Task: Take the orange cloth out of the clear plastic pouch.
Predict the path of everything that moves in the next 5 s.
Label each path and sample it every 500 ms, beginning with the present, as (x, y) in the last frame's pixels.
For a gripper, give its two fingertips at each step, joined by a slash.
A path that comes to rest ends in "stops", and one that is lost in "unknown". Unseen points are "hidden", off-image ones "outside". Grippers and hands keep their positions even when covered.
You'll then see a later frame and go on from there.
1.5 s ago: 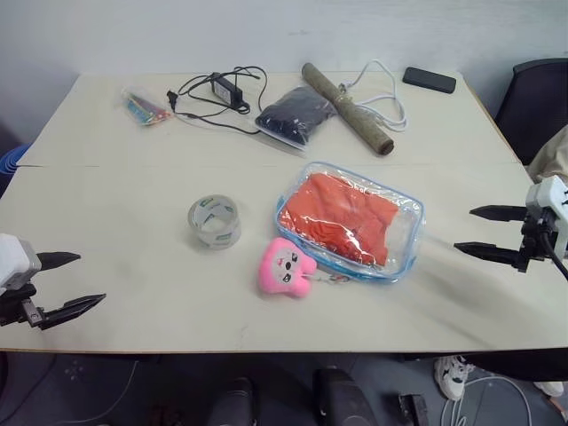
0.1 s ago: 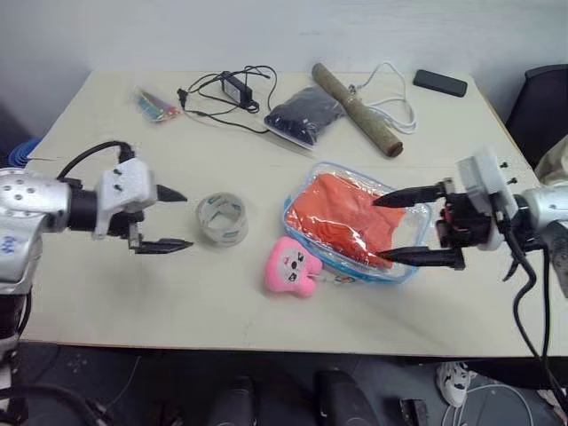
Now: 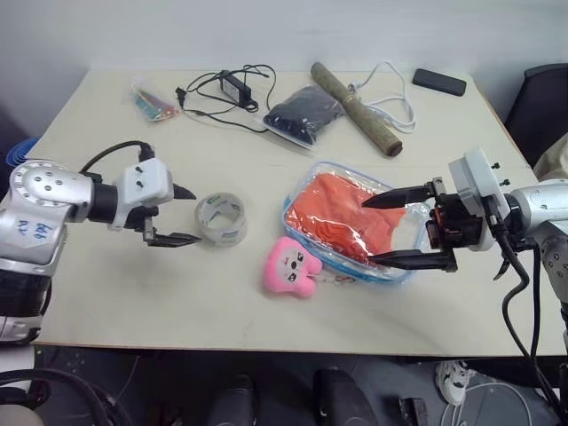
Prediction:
roll of clear tape: (221, 219) (208, 215) (196, 210) (111, 235) (44, 264) (21, 270) (14, 279) (18, 276) (17, 276) (9, 280) (8, 281)
pink plush keychain: (292, 267) (289, 267) (286, 266) (282, 267) (288, 266) (295, 266) (291, 267) (292, 266) (295, 267) (283, 278) (274, 292)
clear plastic pouch with blue trim: (356, 223) (352, 222) (349, 220) (343, 220) (349, 221) (358, 223) (353, 222) (355, 220) (349, 209) (288, 204) (252, 220)
orange cloth: (343, 219) (340, 218) (337, 216) (332, 216) (337, 217) (346, 218) (341, 217) (342, 216) (337, 208) (278, 203) (243, 217)
left gripper: (197, 198)/(201, 239) (199, 208)/(204, 235) (200, 218)/(207, 232) (129, 244)/(136, 252) (73, 273)/(80, 276) (28, 204)/(64, 246) (199, 223)/(191, 279) (208, 234)/(197, 289) (209, 231)/(200, 286) (203, 233)/(199, 289) (199, 235)/(198, 293)
right gripper: (361, 205)/(367, 258) (359, 204)/(363, 257) (357, 203)/(358, 257) (346, 200)/(347, 253) (336, 200)/(337, 251) (338, 204)/(339, 253) (362, 222)/(357, 267) (372, 241)/(363, 276) (363, 256)/(362, 264) (315, 244)/(315, 249) (286, 253)/(287, 259)

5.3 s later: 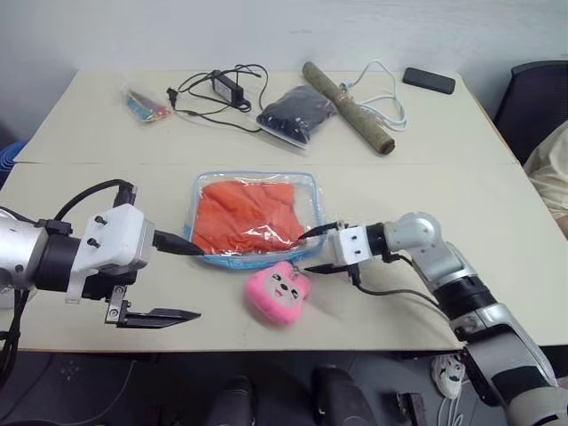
roll of clear tape: (13, 278) (17, 275) (17, 275) (20, 272) (17, 275) (17, 275) (17, 275) (17, 275) (20, 273) (23, 271) (28, 266)
pink plush keychain: (278, 292) (280, 292) (281, 292) (286, 292) (285, 296) (237, 287) (189, 277) (161, 271) (164, 275) (169, 277) (174, 275)
clear plastic pouch with blue trim: (256, 219) (258, 219) (258, 219) (261, 218) (259, 216) (265, 216) (271, 217) (276, 218) (279, 218) (283, 218) (289, 218)
orange cloth: (247, 217) (249, 217) (249, 217) (252, 216) (251, 214) (257, 215) (263, 215) (268, 216) (270, 216) (275, 217) (280, 215)
left gripper: (205, 253)/(201, 315) (208, 253)/(202, 314) (250, 266)/(243, 319) (287, 280)/(279, 321) (281, 295)/(278, 304) (233, 283)/(233, 296) (184, 272)/(189, 288) (161, 258)/(174, 284) (208, 237)/(217, 278) (244, 233)/(249, 266) (259, 237)/(261, 247)
right gripper: (297, 238)/(304, 269) (342, 251)/(350, 290) (338, 239)/(345, 276) (322, 223)/(328, 257) (316, 233)/(319, 238) (322, 238)/(325, 247) (328, 242)/(332, 256) (335, 243)/(341, 270) (341, 240)/(343, 281) (343, 241)/(341, 288) (343, 239)/(338, 284)

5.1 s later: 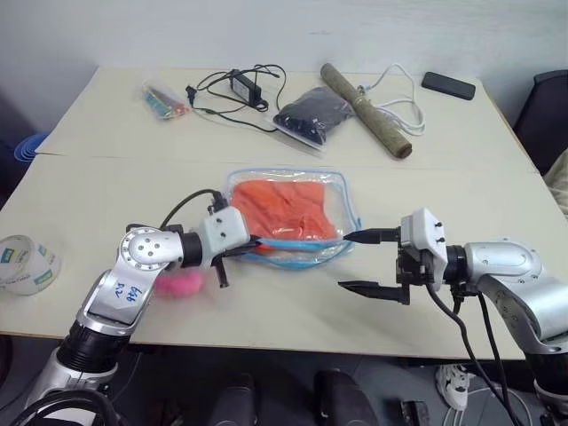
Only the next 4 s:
roll of clear tape: (29, 265) (28, 265) (25, 268) (22, 271) (22, 271) (20, 272) (23, 271) (30, 267) (27, 268)
pink plush keychain: (176, 274) (185, 277) (189, 275) (194, 273) (200, 271) (209, 266) (206, 268) (199, 276) (201, 274)
clear plastic pouch with blue trim: (290, 218) (292, 215) (293, 214) (295, 213) (297, 213) (298, 211) (291, 208) (276, 215) (296, 229)
orange cloth: (280, 215) (282, 212) (282, 211) (282, 209) (285, 209) (301, 224) (344, 268) (432, 235) (411, 211)
left gripper: (261, 238)/(263, 243) (264, 224)/(267, 229) (272, 221)/(275, 226) (279, 219)/(282, 224) (283, 213)/(286, 217) (279, 198)/(282, 202) (264, 208)/(266, 211) (250, 229)/(253, 236) (265, 248)/(268, 259)
right gripper: (343, 238)/(337, 283) (303, 241)/(299, 248) (290, 234)/(286, 246) (277, 228)/(272, 243) (273, 225)/(269, 239) (296, 235)/(294, 241) (355, 279)/(353, 284) (437, 249)/(436, 258) (404, 222)/(399, 244)

